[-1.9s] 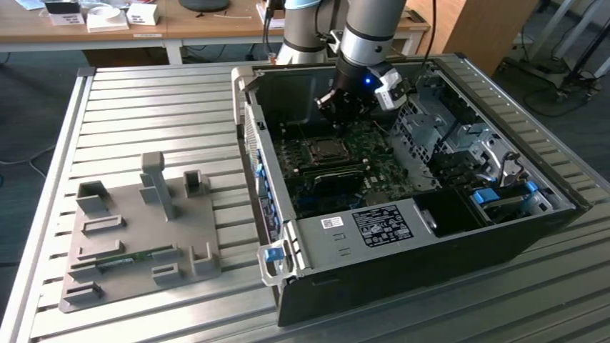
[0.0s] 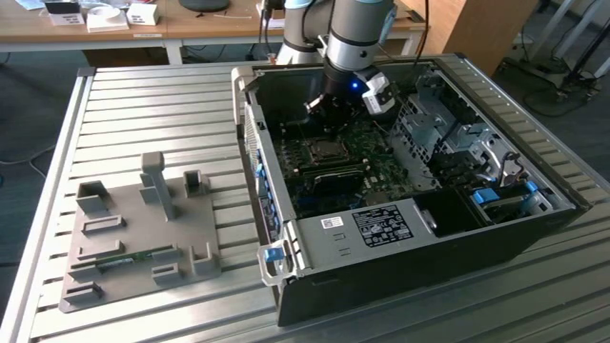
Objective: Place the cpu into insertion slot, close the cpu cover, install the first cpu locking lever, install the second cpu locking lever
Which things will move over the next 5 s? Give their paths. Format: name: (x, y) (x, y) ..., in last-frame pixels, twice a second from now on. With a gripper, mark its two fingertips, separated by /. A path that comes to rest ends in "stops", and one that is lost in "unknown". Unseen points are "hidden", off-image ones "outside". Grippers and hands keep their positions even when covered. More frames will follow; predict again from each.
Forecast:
metal cpu locking lever: (337, 148) (336, 148) (334, 150) (333, 151) (332, 152) (331, 153) (331, 154) (331, 154) stops
gripper: (331, 139)/(330, 139) (327, 140)/(327, 140) (323, 141)/(323, 141) (320, 142)/(320, 142) (320, 143)/(319, 143) (319, 145)/(319, 145) (319, 146)/(318, 146) (318, 147)/(318, 147) stops

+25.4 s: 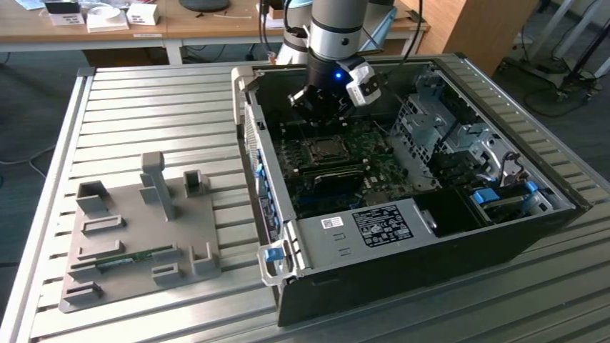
gripper: (318, 135)/(318, 135) (318, 135)/(318, 135) (316, 136)/(316, 136) (316, 136)/(316, 136) (316, 136)/(316, 136) (315, 135)/(315, 135) (311, 136)/(311, 136) (308, 137)/(307, 137) (307, 137)/(307, 137) (306, 129)/(306, 130) (306, 130)/(305, 130)

